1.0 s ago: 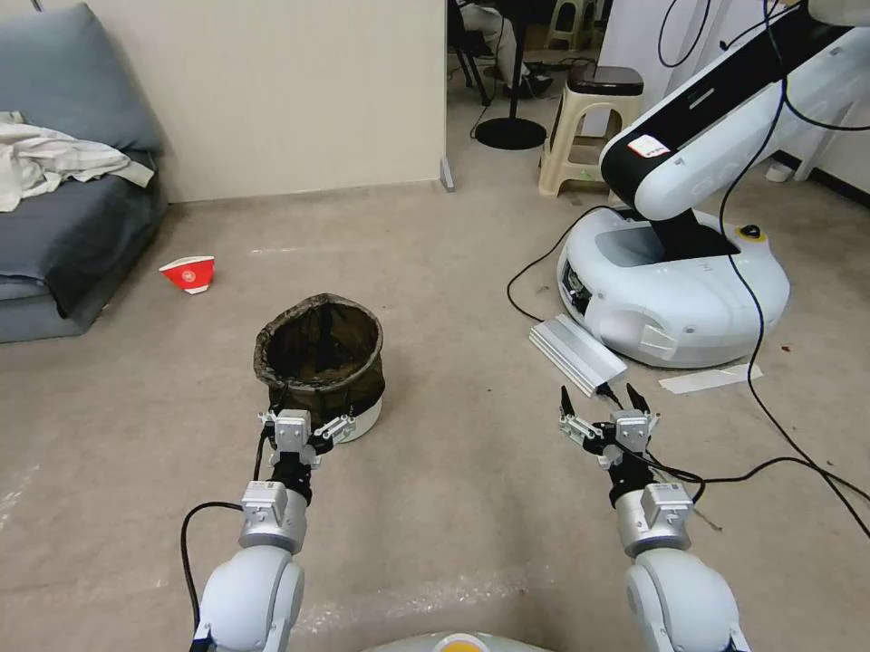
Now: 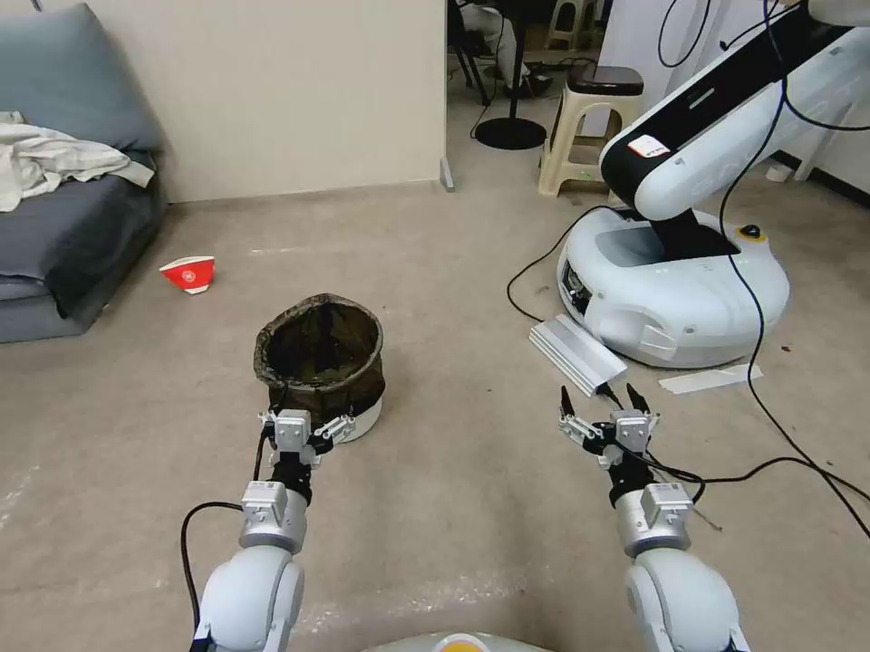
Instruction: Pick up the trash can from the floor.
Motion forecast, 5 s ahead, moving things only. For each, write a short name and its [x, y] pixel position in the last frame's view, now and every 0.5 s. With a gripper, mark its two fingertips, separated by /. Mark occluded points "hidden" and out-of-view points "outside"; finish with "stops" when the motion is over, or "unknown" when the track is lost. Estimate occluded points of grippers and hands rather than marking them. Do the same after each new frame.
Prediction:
trash can with black liner: [322, 367] [322, 367] [322, 367] [322, 367] [332, 364] [388, 356] [420, 354] [430, 371] [430, 398] [428, 421] [428, 421]
robot's left gripper: [289, 385]/[351, 388] [237, 368]/[309, 370] [210, 360]/[288, 364] [214, 364]/[291, 368] [216, 363]/[294, 370] [216, 366]/[294, 372] [214, 367]/[292, 373] [209, 363]/[288, 369] [210, 363]/[287, 367] [218, 356]/[291, 359] [290, 353]/[350, 357]
robot's right gripper: [627, 381]/[563, 383] [672, 392]/[598, 384] [682, 403]/[607, 391] [684, 397]/[608, 386] [685, 395]/[610, 384] [682, 398]/[607, 386] [676, 396]/[602, 385] stops

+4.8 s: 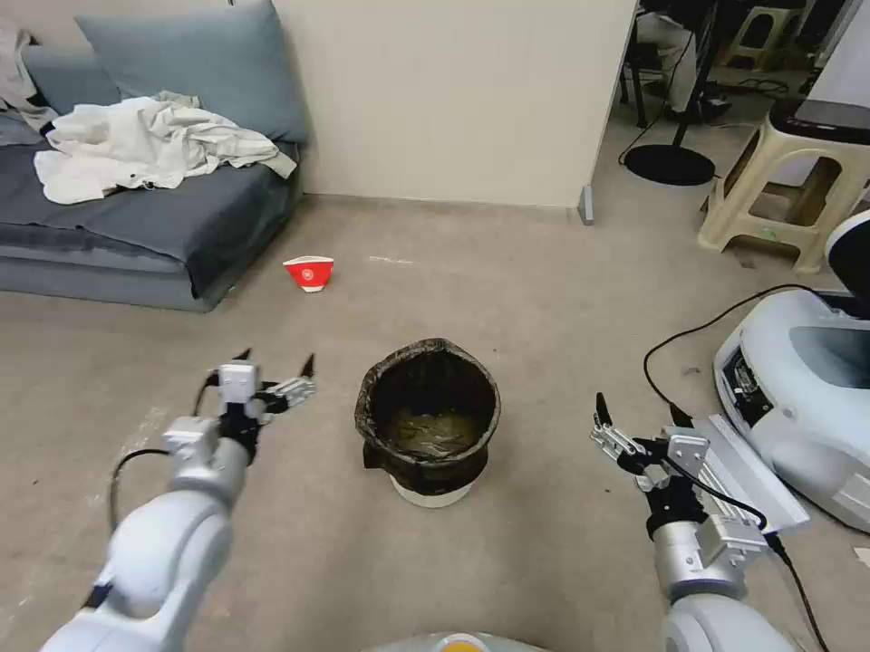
trash can with black liner: [428, 421] [428, 421] [428, 421] [428, 421] [428, 421] [428, 418] [425, 406] [417, 382] [411, 372] [407, 368] [405, 367]
robot's left gripper: [252, 350]/[316, 354] [323, 354]/[380, 358] [338, 383]/[392, 385] [349, 388]/[400, 390] [361, 393]/[389, 393] [373, 393]/[377, 392] [373, 376]/[377, 376] [367, 355]/[371, 355] [353, 344]/[356, 343] [347, 342]/[351, 341] [346, 341]/[350, 341]

